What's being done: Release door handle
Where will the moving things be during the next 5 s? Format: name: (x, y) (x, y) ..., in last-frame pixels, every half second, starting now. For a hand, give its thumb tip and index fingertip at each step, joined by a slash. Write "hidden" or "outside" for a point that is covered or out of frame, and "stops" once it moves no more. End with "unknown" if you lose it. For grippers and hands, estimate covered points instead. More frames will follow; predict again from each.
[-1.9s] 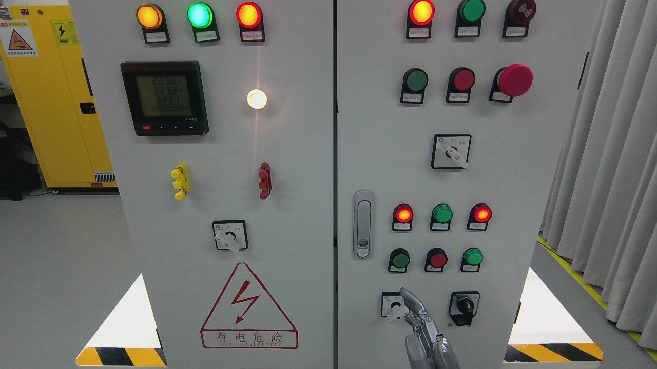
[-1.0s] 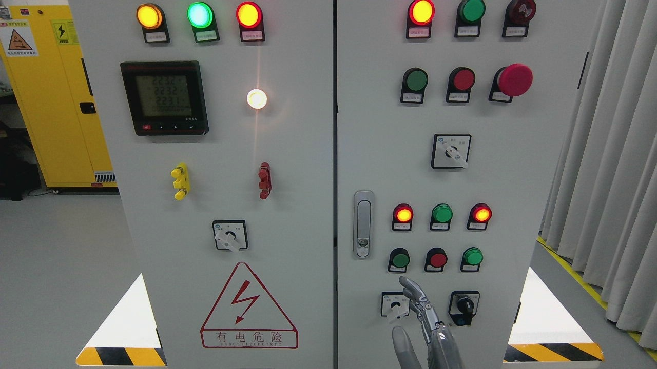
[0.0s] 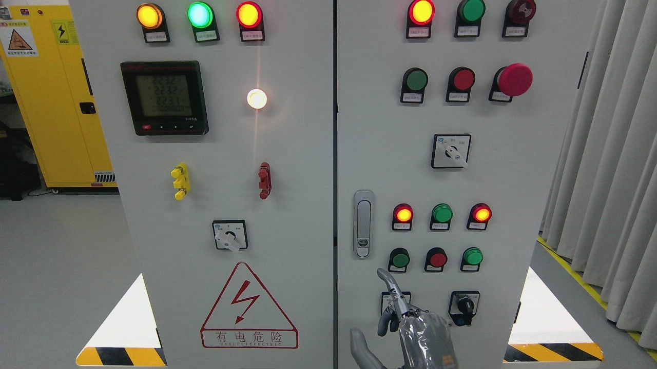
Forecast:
five-fingered robot hand: (355, 330)/(379, 270) (347, 315)/(369, 255) (343, 309)/(363, 250) (339, 304)/(361, 246) (338, 302)/(360, 244) stops

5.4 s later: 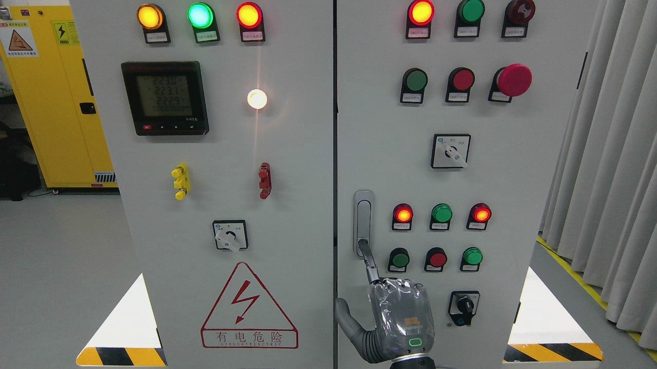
five-fingered robot hand: (340, 299)/(361, 242) (340, 303)/(361, 245) (340, 305)/(361, 247) (341, 305)/(361, 250) (342, 304)/(361, 252) (347, 303)/(360, 275) (346, 299)/(365, 294) (344, 291)/(373, 300) (345, 282)/(380, 297) (347, 276)/(381, 293) (349, 272)/(383, 292)

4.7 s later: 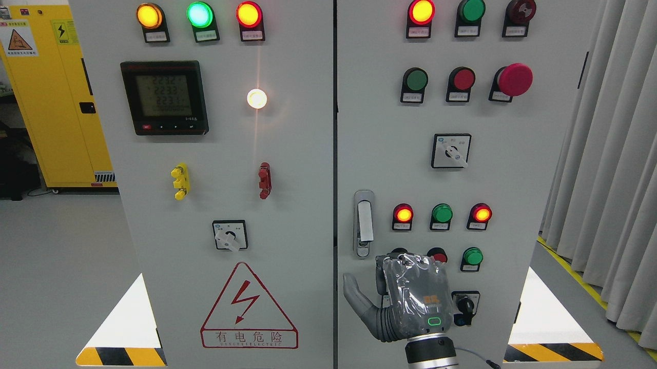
five-fingered robot hand: (348, 274)/(382, 292) (350, 272)/(384, 291) (352, 262)/(384, 282) (353, 255)/(384, 275) (354, 250)/(385, 269) (354, 246)/(386, 265) (355, 242)/(386, 261) (355, 240)/(386, 258) (355, 239)/(387, 256) (359, 235)/(386, 256) (364, 232)/(388, 255)

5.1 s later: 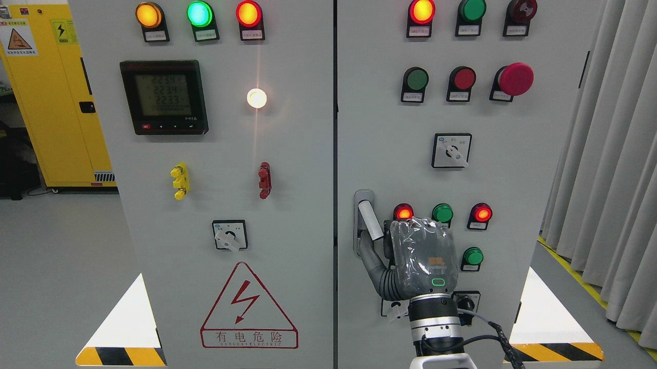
five-fingered robot hand: (364, 232)/(388, 255) (363, 233)/(390, 255) (364, 234)/(393, 256) (366, 235)/(395, 256) (371, 233)/(397, 255) (377, 228)/(399, 253) (380, 226)/(401, 250) (381, 225)/(402, 249) (381, 223)/(403, 247) stops

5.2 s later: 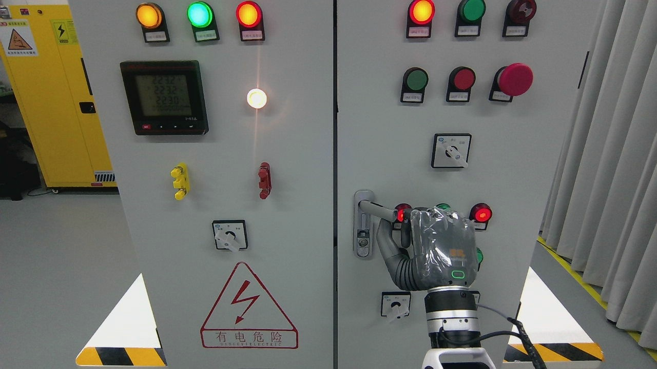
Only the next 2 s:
five-fingered robot hand: (384, 219)/(406, 244) (387, 228)/(407, 251) (393, 245)/(407, 254) (410, 262)/(421, 238) (427, 265)/(439, 218)

